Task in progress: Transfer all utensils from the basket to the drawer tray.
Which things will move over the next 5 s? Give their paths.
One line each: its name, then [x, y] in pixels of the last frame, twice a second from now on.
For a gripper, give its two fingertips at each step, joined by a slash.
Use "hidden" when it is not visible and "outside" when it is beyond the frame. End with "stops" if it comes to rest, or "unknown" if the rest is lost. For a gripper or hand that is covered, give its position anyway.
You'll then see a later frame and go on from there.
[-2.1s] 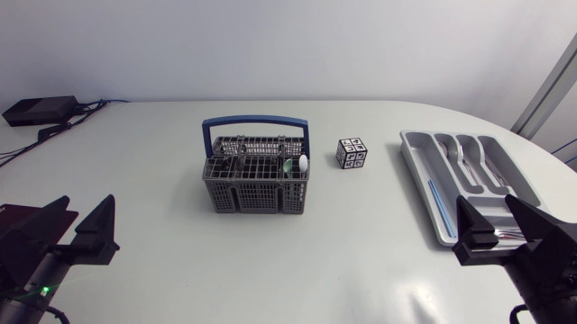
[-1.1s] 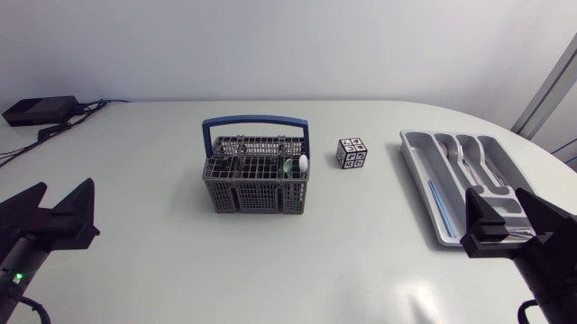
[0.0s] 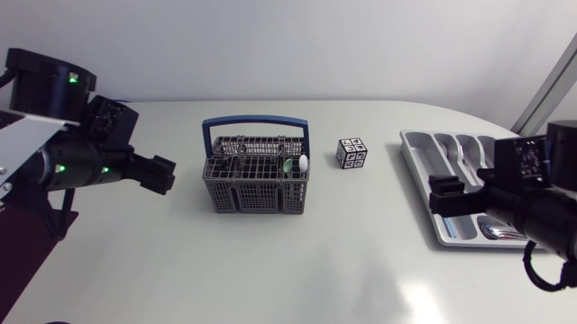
metal teaspoon: [229, 171] [229, 171] [229, 171] [229, 171] [228, 169] [225, 161] [236, 149] [272, 165] [293, 187] [304, 198] [304, 199]
robot's left gripper: [133, 149]/[175, 167] [189, 145]/[224, 167] [213, 149]/[236, 164] [223, 156]/[227, 159] [230, 153]/[231, 154] [223, 122]/[223, 122] [222, 91]/[223, 91] [260, 129]/[261, 129] [282, 155]/[283, 155] [292, 162]/[293, 163] [292, 163]/[293, 163]
robot's right gripper: [427, 180]/[478, 175] [380, 183]/[421, 172] [359, 183]/[396, 170] [356, 182]/[393, 168] [355, 182]/[392, 167] [360, 180]/[398, 161] [361, 183]/[400, 159] [333, 199]/[367, 170] [301, 201]/[325, 176] [284, 191]/[298, 177] [287, 189]/[289, 188]

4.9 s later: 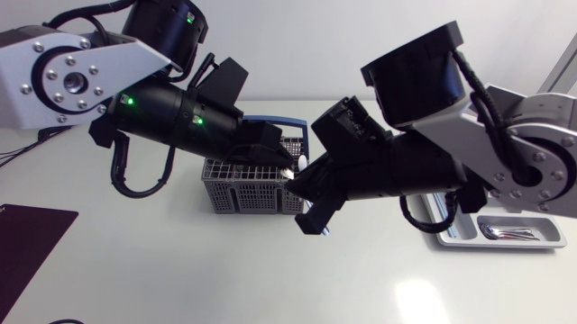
metal teaspoon: [304, 198] [304, 202] [355, 206] [438, 214] [486, 232] [508, 229] [517, 229] [510, 233] stops
robot's left gripper: [292, 163]/[293, 163] [286, 150]/[300, 151] [243, 103]/[264, 98] [222, 126]/[245, 129] [226, 146]/[250, 154] [228, 152]/[252, 160] [229, 157]/[253, 164] [226, 163]/[252, 173] [225, 157]/[251, 167] [231, 157]/[251, 165] [235, 155]/[246, 159]
robot's right gripper: [286, 190]/[289, 187] [286, 196]/[287, 196] [343, 211]/[343, 211] [418, 212]/[418, 212] [472, 237]/[472, 237] [505, 232]/[505, 232] [507, 233]/[506, 228] [504, 231]/[503, 219] [449, 217]/[451, 202] [414, 222]/[417, 203] [408, 230]/[412, 210]

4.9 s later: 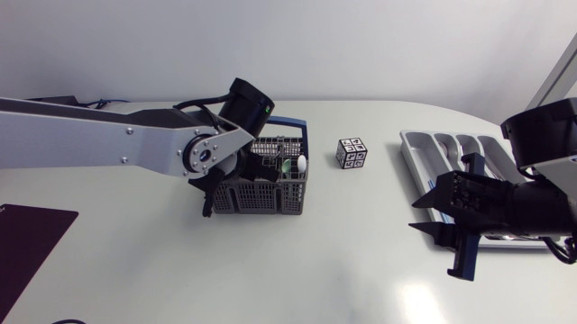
robot's left gripper: [235, 156]/[247, 161] [237, 155]/[244, 158] [239, 154]/[244, 156] [239, 144]/[240, 145] [230, 148]/[243, 155] [234, 153]/[249, 161] [233, 158]/[245, 164] [236, 161]/[240, 163] [239, 161]/[239, 161] [238, 152]/[238, 153] [235, 135]/[235, 135]
robot's right gripper: [409, 229]/[413, 209] [408, 236]/[411, 216] [408, 239]/[412, 217] [408, 240]/[412, 219] [406, 244]/[410, 222] [404, 245]/[407, 223] [394, 246]/[398, 224] [364, 249]/[369, 226] [360, 253]/[365, 231] [359, 256]/[364, 234] [356, 259]/[361, 236]

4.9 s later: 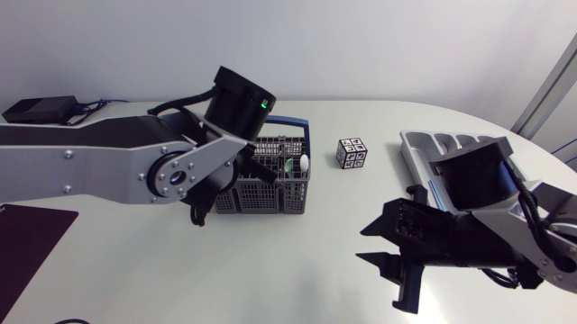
metal teaspoon: hidden hidden [250, 147] [280, 186] [300, 209] [302, 207] [303, 206] [348, 209] [437, 214] [501, 238] [512, 278]
robot's left gripper: [236, 139]/[237, 140] [225, 116]/[226, 116] [241, 128]/[241, 129] [276, 167]/[277, 167] [284, 183]/[285, 183] [287, 183]/[288, 183] [282, 182]/[288, 184] [265, 131]/[291, 135] [257, 134]/[283, 143] [262, 142]/[287, 154] [261, 147]/[285, 160]
robot's right gripper: [357, 259]/[362, 236] [356, 257]/[361, 234] [344, 243]/[358, 208] [313, 228]/[333, 191] [290, 220]/[307, 190] [292, 211]/[297, 201] [292, 208]/[293, 207] [326, 220]/[326, 220] [426, 216]/[426, 216] [498, 221]/[498, 219] [509, 231]/[510, 225]

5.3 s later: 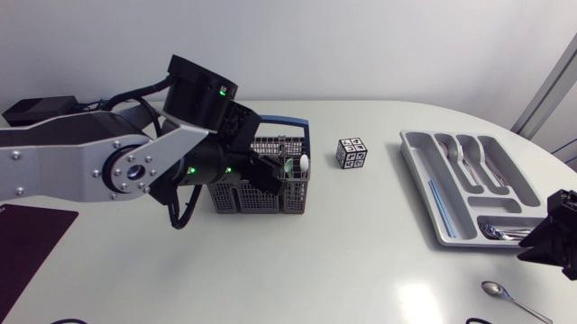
metal teaspoon: [515, 302] [515, 302] [515, 302] [523, 292] [536, 271] [533, 231] [517, 235] [514, 234] hidden hidden hidden
robot's left gripper: [259, 155]/[283, 168] [263, 157]/[287, 171] [263, 160]/[288, 175] [264, 161]/[288, 176] [264, 161]/[288, 176] [264, 161]/[288, 176] [264, 157]/[288, 172] [261, 155]/[285, 170] [264, 139]/[287, 155] [266, 149]/[287, 165] [274, 152]/[285, 160]
robot's right gripper: [517, 262]/[518, 249] [505, 312]/[506, 294] [505, 307]/[508, 291] [505, 300]/[505, 299] [530, 273]/[530, 273] [528, 229]/[528, 229] [511, 242]/[510, 230] [491, 261]/[495, 229] [435, 278]/[441, 240] [416, 279]/[423, 243] [413, 282]/[420, 245]

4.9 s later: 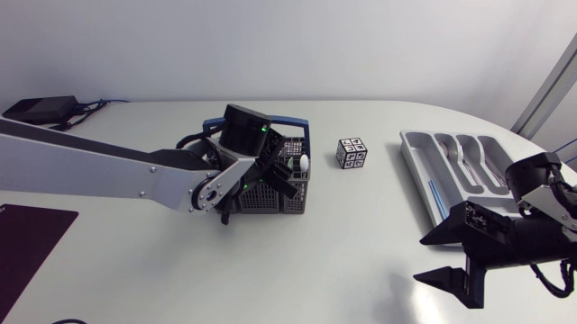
metal teaspoon: hidden hidden hidden [273, 167] [278, 162] [283, 157] [289, 152] [306, 168] [315, 181] [331, 191] [356, 203]
robot's left gripper: [270, 151]/[287, 163] [279, 152]/[281, 154] [279, 141]/[280, 142] [273, 131]/[274, 132] [272, 129]/[273, 130] [267, 126]/[268, 127] [281, 131]/[282, 131] [299, 142]/[300, 142] [305, 147]/[306, 147] [303, 149]/[305, 149] [285, 126]/[308, 128]
robot's right gripper: [413, 282]/[420, 245] [411, 288]/[418, 251] [409, 293]/[415, 254] [403, 294]/[410, 253] [400, 296]/[408, 255] [383, 290]/[394, 247] [354, 244]/[372, 203] [318, 199]/[338, 169] [302, 185]/[314, 169] [308, 176]/[309, 174] [323, 200]/[324, 200]

